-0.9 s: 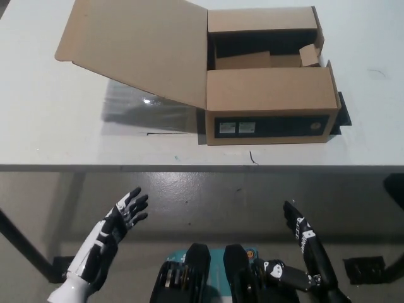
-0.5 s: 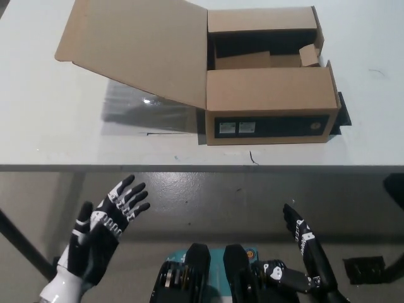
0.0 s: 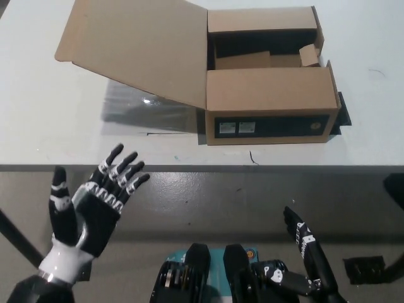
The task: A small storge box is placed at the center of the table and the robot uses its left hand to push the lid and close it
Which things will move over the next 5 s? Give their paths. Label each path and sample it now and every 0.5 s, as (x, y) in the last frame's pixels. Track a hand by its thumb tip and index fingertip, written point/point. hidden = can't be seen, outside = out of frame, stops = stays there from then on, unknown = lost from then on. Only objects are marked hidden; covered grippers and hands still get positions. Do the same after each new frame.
brown cardboard box lid: (140, 45) (140, 45) (140, 45) (140, 45) (169, 39) (202, 33) (251, 34) (274, 48) (275, 54) (278, 52) (280, 53)
left robot hand: (59, 168)/(121, 146) (37, 137)/(106, 116) (39, 122)/(108, 104) (67, 96)/(131, 87) (86, 58)/(150, 55) (102, 17)/(168, 17) (164, 0)/(226, 5) (212, 19)/(264, 35) (202, 24)/(256, 39) (148, 30)/(217, 30) (102, 140)/(156, 123)
right robot hand: (254, 267)/(287, 208) (254, 269)/(286, 210) (253, 268)/(284, 207) (252, 266)/(282, 204) (252, 264)/(282, 202) (251, 261)/(282, 200) (251, 260)/(281, 199) (250, 259)/(279, 198) stops

